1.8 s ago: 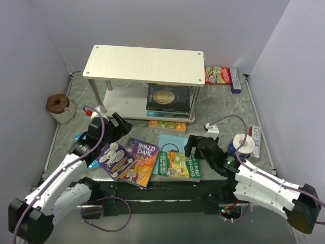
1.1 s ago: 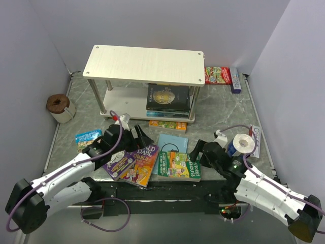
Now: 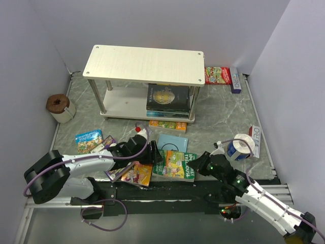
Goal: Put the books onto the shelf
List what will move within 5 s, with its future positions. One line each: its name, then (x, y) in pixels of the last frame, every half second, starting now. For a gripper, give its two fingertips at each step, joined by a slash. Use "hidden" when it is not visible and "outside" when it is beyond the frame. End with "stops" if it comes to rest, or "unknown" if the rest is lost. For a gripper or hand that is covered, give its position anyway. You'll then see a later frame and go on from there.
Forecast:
green Treehouse book: (174, 165) (170, 168) (167, 170) (165, 167) (160, 153) (136, 63) (139, 52) (138, 63) (137, 65) stops
robot's left gripper: (155, 160)/(163, 160) (145, 143)/(159, 142) (150, 134)/(160, 142) (158, 152)/(160, 162) (159, 154)/(159, 156) (134, 69)/(136, 69) (136, 57)/(138, 54) (131, 70)/(137, 55) (128, 77)/(140, 63) (133, 85)/(145, 76) (127, 85)/(140, 76)
robot's right gripper: (189, 165)/(191, 166) (185, 156)/(188, 156) (176, 155)/(178, 154) (173, 151)/(174, 149) (171, 139)/(178, 133) (189, 110)/(200, 107) (189, 109)/(200, 108) (186, 109)/(197, 108) (176, 98)/(183, 98) (157, 95)/(157, 95) (150, 84)/(150, 84)

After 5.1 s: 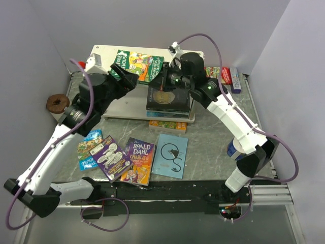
orange and purple Roald Dahl book: (138, 163) (138, 163) (138, 163) (138, 163) (138, 163) (138, 163) (138, 163) (139, 163) (139, 163) (145, 165) (152, 170)
purple cartoon book: (111, 159) (111, 159) (111, 159) (111, 159) (111, 159) (111, 159) (110, 159) (106, 160) stops
robot's left gripper: (124, 83)/(137, 75) (97, 74)/(111, 64) (122, 80)/(122, 80) (125, 78)/(125, 78) (125, 86)/(125, 86) (130, 145)/(142, 142) (131, 153)/(142, 149) (127, 154)/(133, 151) (131, 151)/(136, 149) (127, 153)/(138, 148) (141, 148)/(150, 147)
robot's right gripper: (150, 84)/(150, 84) (154, 82)/(154, 82) (169, 95)/(169, 95) (172, 99)/(172, 99) (175, 114)/(178, 113) (180, 148)/(192, 148) (177, 156)/(187, 158) (156, 158)/(166, 159) (145, 158)/(154, 160) (154, 159)/(155, 159) (162, 161)/(163, 161)

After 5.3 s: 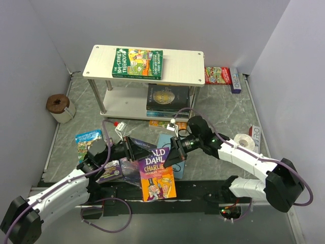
orange and purple Roald Dahl book: (156, 175) (149, 142) (140, 113) (140, 96) (141, 83) (143, 71) (146, 75) (148, 74) (145, 64) (141, 47) (138, 47)
robot's left gripper: (152, 152)/(152, 153) (135, 127)/(135, 127) (114, 98)/(114, 98) (111, 95)/(111, 95) (99, 86)/(105, 78) (110, 74)/(122, 70) (114, 71)/(118, 69) (122, 74)/(122, 73) (122, 71)/(122, 71) (118, 48)/(118, 48) (108, 37)/(108, 36)
robot's right gripper: (164, 165)/(164, 165) (171, 136)/(180, 130) (162, 128)/(166, 127) (152, 115)/(152, 115) (162, 72)/(163, 72) (162, 77)/(163, 78) (169, 81)/(169, 81) (170, 81)/(170, 81) (167, 76)/(167, 77) (165, 57)/(174, 61) (171, 64)/(183, 67)

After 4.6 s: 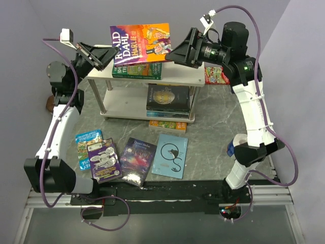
orange and purple Roald Dahl book: (141, 44) (137, 47) (135, 50) (137, 53) (138, 56) stops
robot's left gripper: (117, 48)/(117, 48) (109, 37)/(109, 37) (115, 50)/(115, 49) (117, 53)/(117, 53) (118, 58)/(118, 56) (113, 59)/(114, 51) (99, 59)/(104, 51) (102, 56)/(102, 56) (104, 60)/(104, 60) (108, 58)/(108, 58) (111, 58)/(111, 58)
robot's right gripper: (165, 57)/(174, 61) (171, 64)/(183, 67) (172, 72)/(185, 76) (173, 73)/(185, 76) (172, 74)/(185, 78) (172, 74)/(185, 78) (173, 74)/(185, 77) (167, 70)/(167, 70) (165, 65)/(165, 65) (162, 66)/(162, 66) (162, 67)/(162, 67)

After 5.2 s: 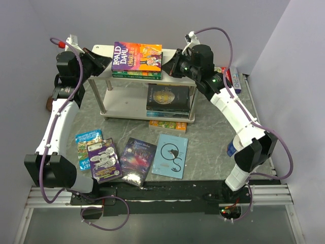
robot's left gripper: (111, 59)/(111, 59) (112, 59)/(112, 59) (112, 60)/(112, 60) (114, 60)/(114, 60) (113, 61)/(113, 60) (112, 61)/(112, 60) (112, 61)/(113, 60) (99, 63)/(106, 57) (96, 67)/(103, 60) (114, 118)/(121, 113) (109, 141)/(123, 130)
robot's right gripper: (162, 67)/(162, 67) (161, 68)/(161, 68) (162, 71)/(162, 71) (163, 72)/(163, 72) (162, 71)/(162, 71) (162, 71)/(162, 71) (163, 70)/(163, 70) (163, 69)/(163, 69) (174, 75)/(174, 75) (176, 137)/(182, 136) (151, 158)/(162, 155)

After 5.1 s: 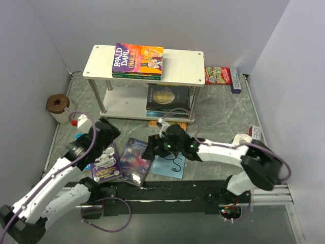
purple cartoon book: (105, 161) (105, 161) (104, 161) (102, 163) (102, 164) stops
robot's left gripper: (102, 141)/(116, 129) (98, 148)/(109, 135) (103, 148)/(114, 137) (103, 148)/(115, 137) (96, 146)/(104, 136) (73, 148)/(80, 136) (88, 157)/(92, 150) (96, 150)/(97, 149) (98, 150)/(99, 147) (99, 148)/(100, 146) (101, 148)/(102, 146)
robot's right gripper: (142, 156)/(153, 153) (114, 149)/(124, 146) (108, 149)/(117, 145) (108, 157)/(114, 152) (105, 157)/(113, 154) (106, 155)/(115, 153) (107, 156)/(116, 153) (107, 156)/(116, 154) (114, 145)/(127, 144) (108, 147)/(121, 145) (109, 155)/(113, 154)

